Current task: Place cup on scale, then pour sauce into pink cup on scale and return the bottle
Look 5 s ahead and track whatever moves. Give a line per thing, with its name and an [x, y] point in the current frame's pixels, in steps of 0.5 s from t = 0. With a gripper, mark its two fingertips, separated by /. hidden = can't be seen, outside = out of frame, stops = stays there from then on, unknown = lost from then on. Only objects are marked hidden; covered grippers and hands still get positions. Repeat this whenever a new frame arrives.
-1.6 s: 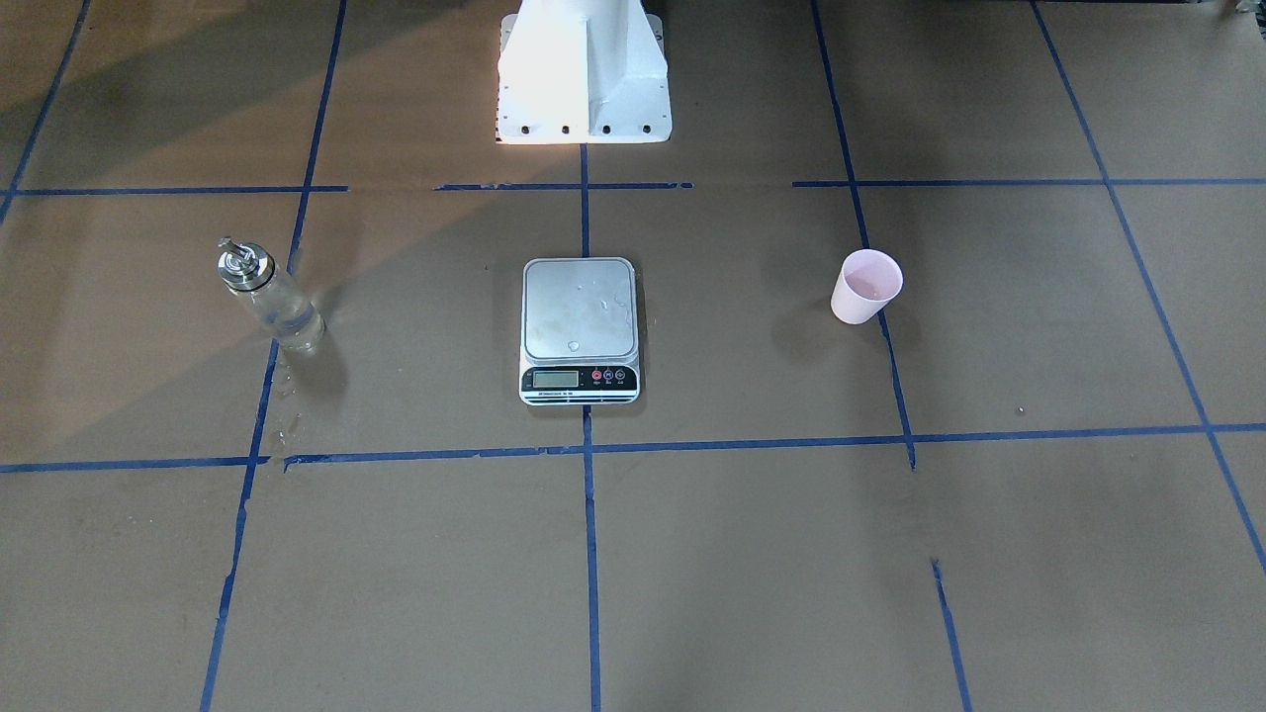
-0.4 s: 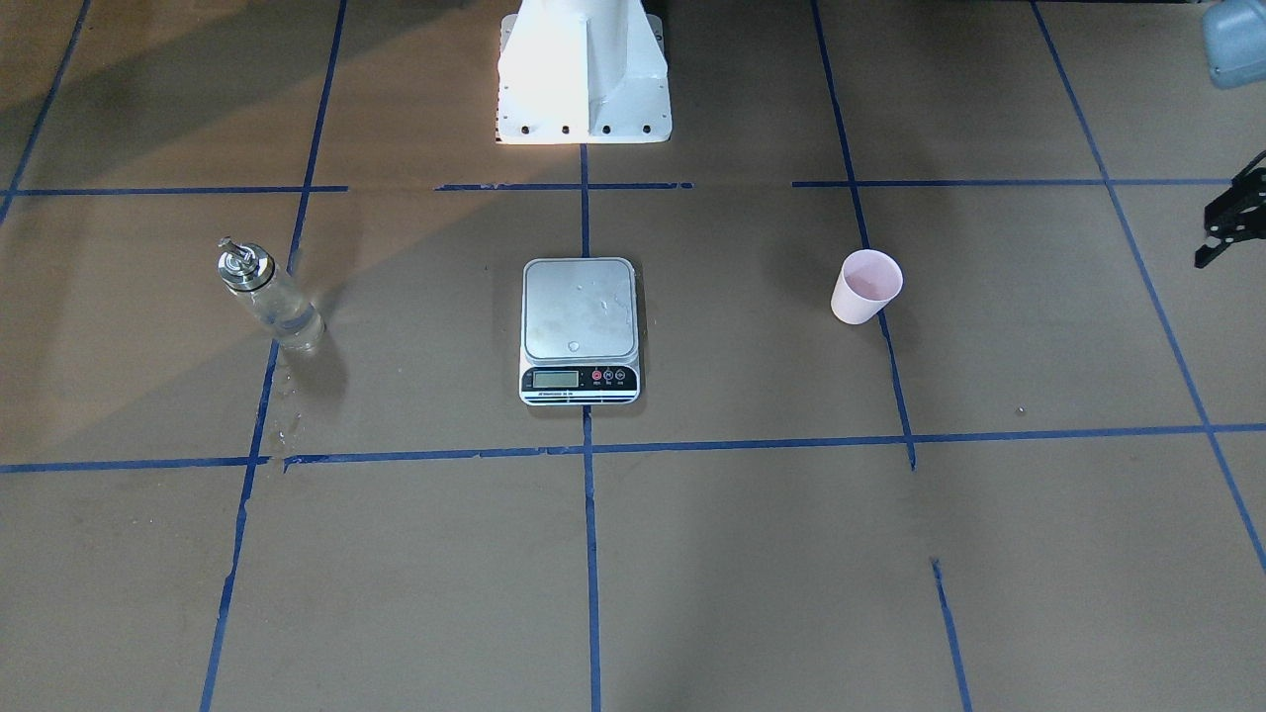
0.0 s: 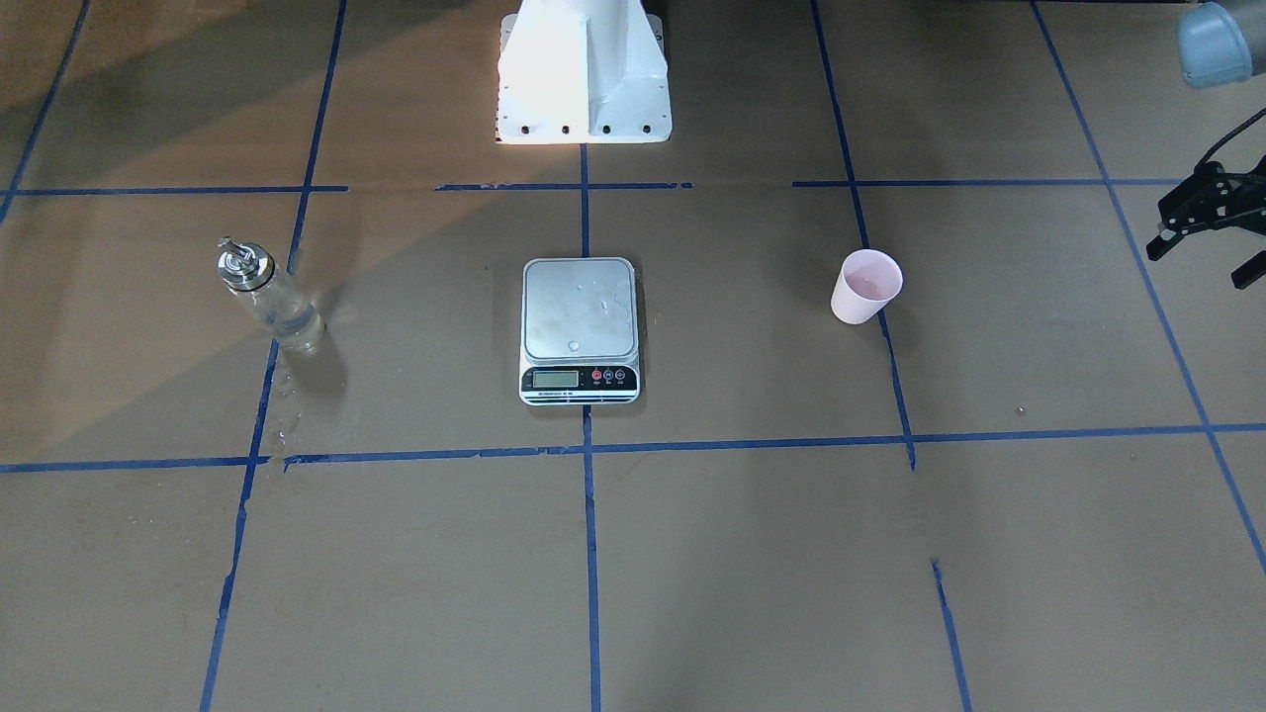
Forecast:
pink cup: [864, 287] [864, 287] [864, 287] [864, 287] [864, 287] [846, 286] [798, 283] [742, 281] [635, 282] [581, 287] [579, 287]
robot's left gripper: [1232, 286]/[1153, 258] [1174, 279]/[1101, 266] [1010, 268]/[947, 262] [934, 273]/[874, 272] [918, 272]/[859, 272] [901, 275]/[867, 276] [865, 277]/[863, 277] [771, 269]/[768, 269] [645, 263]/[643, 264] [610, 271]/[607, 271] [611, 273]/[596, 276]

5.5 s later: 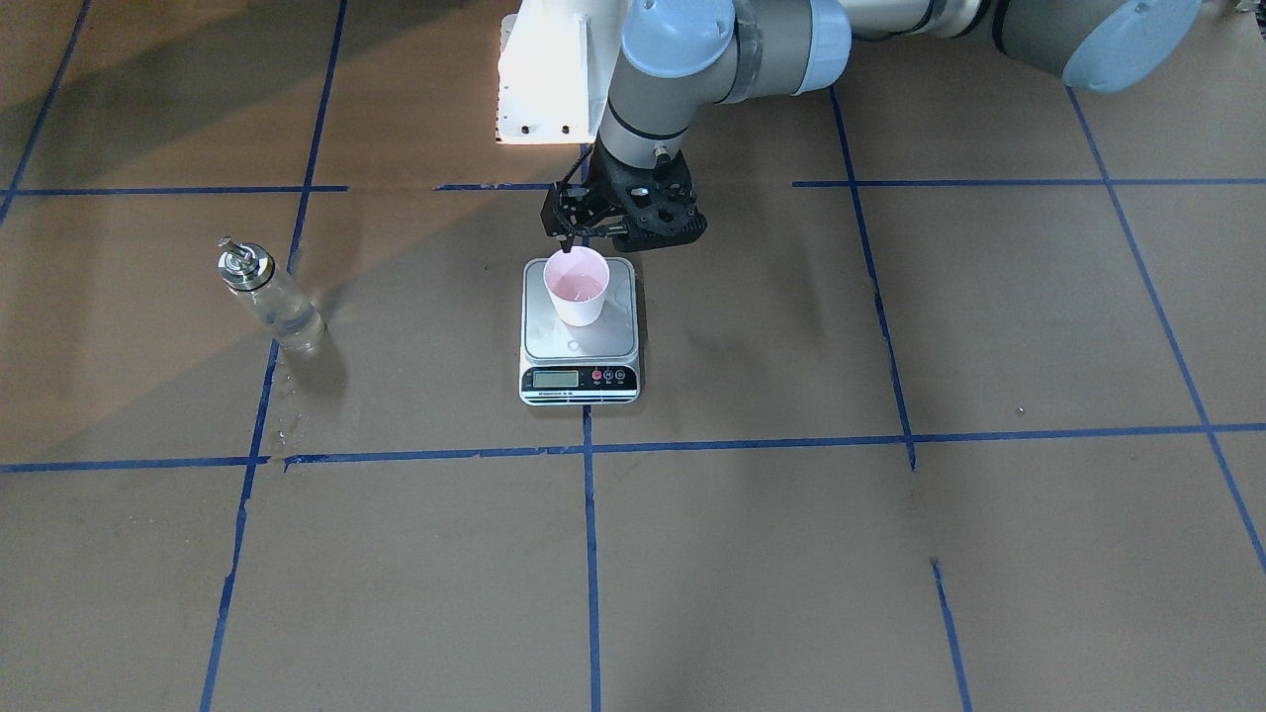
robot's left gripper: [636, 232]/[569, 240] [688, 218]/[611, 223] [819, 242]/[738, 240] [976, 273]/[887, 264] [1174, 302]/[1075, 286] [1260, 312]/[1159, 288] outside/[1179, 290] stops
robot's right gripper: outside outside [59, 129]/outside [193, 160]/[118, 161] [263, 200]/[189, 197] [287, 251]/[214, 250] [305, 278]/[232, 277] [316, 301]/[242, 298] [315, 306]/[241, 302] stops

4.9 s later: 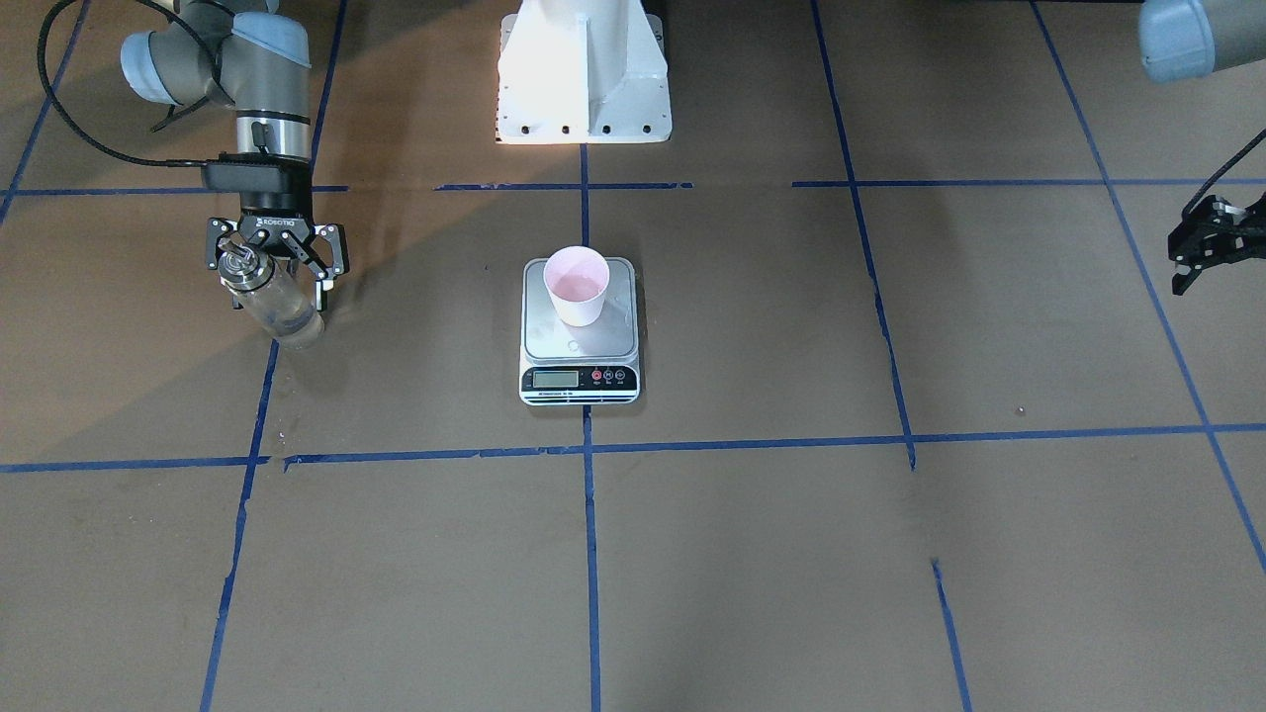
clear glass bottle with metal spout: [273, 297] [283, 293] [294, 288] [307, 284] [347, 273] [388, 263] [403, 259] [413, 257] stops
robot's left gripper: outside/[1180, 291] outside/[1179, 291] outside/[1179, 291] outside/[1184, 290] outside/[1212, 293] outside/[1241, 298] stops
robot's right gripper: [318, 312]/[242, 309] [309, 320]/[232, 315] [313, 330]/[258, 328] [337, 311]/[277, 313] [352, 304]/[291, 305] [400, 298]/[351, 287] [409, 289]/[386, 269] [411, 295]/[407, 276] [413, 291]/[428, 272] stops

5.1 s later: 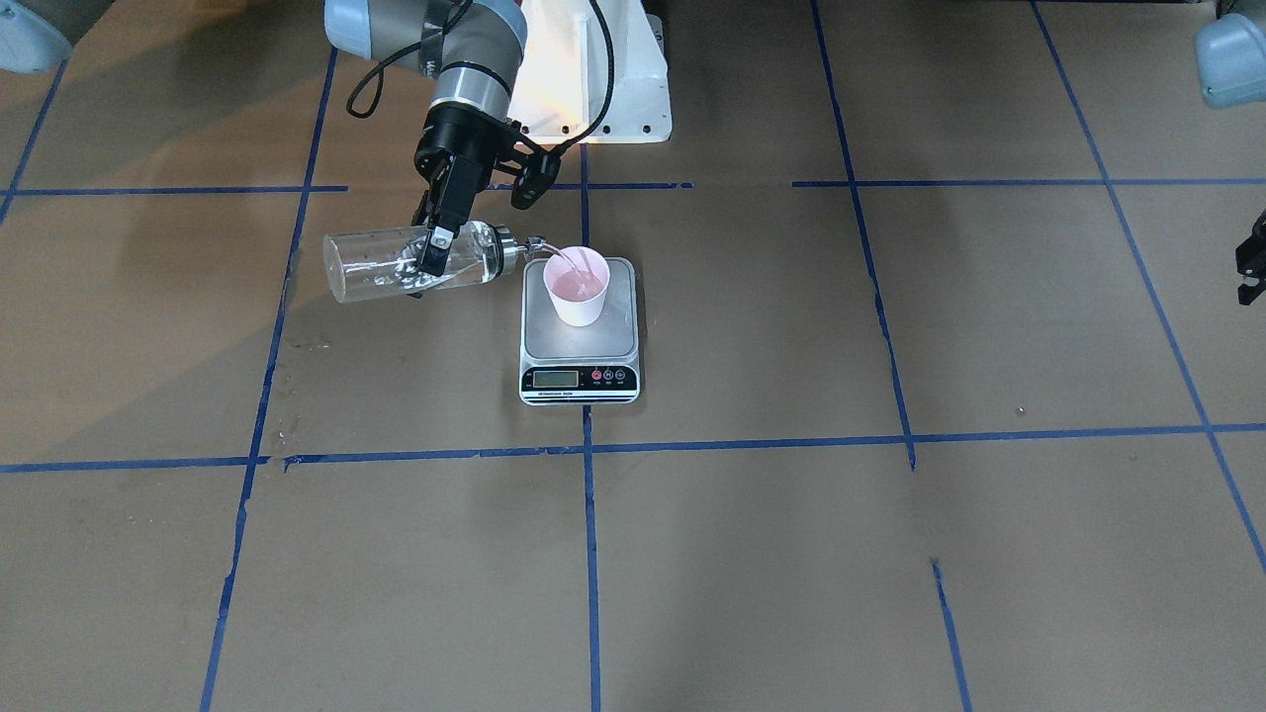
clear glass bottle with metal spout: [421, 261] [430, 268] [416, 273] [384, 275] [353, 278] [300, 285] [259, 297] [246, 309] [244, 314] stops
robot's right gripper: [410, 297]/[427, 278] [427, 306]/[425, 287] [451, 304]/[427, 289] [456, 299]/[411, 293] [408, 301]/[346, 303] [331, 317]/[271, 318] [290, 323]/[234, 324] [274, 340]/[219, 339] [270, 345]/[214, 343] [269, 346]/[211, 343] [284, 336]/[205, 334]

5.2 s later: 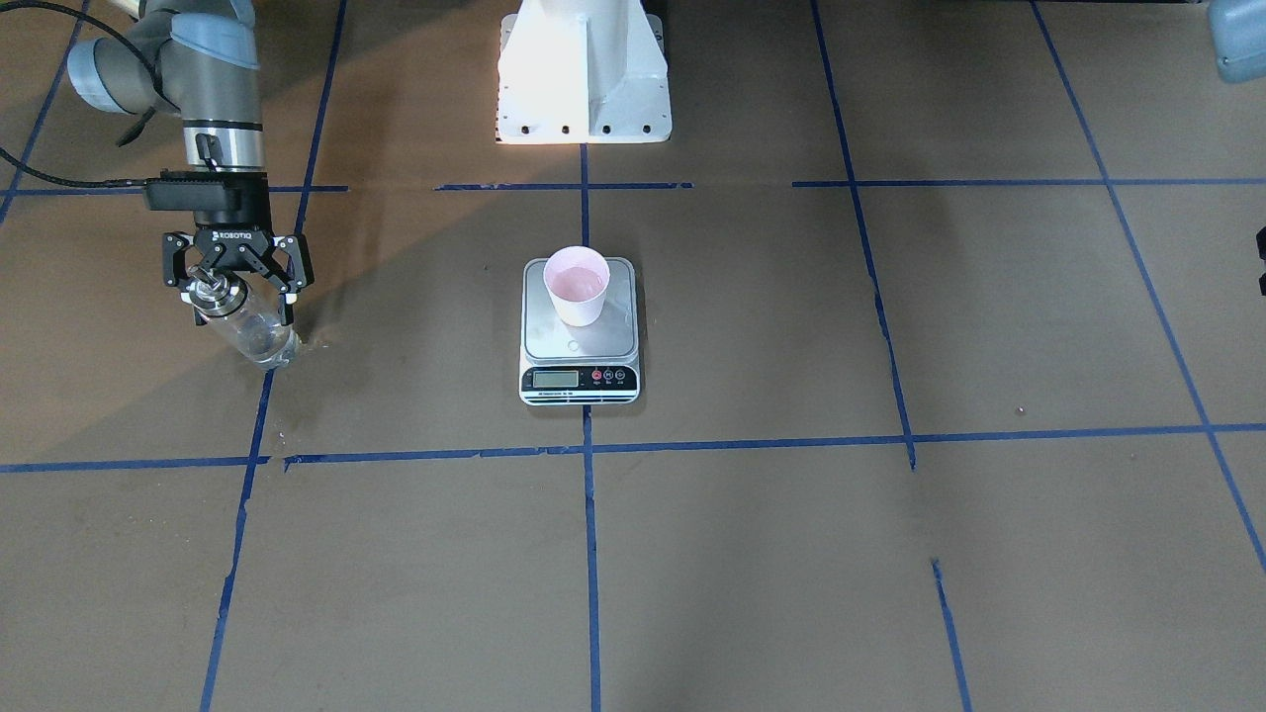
robot's right gripper: [282, 324]/[204, 323] [266, 277]/[191, 279] [231, 222]/[151, 218] [57, 186]/outside outside outside outside outside outside outside outside

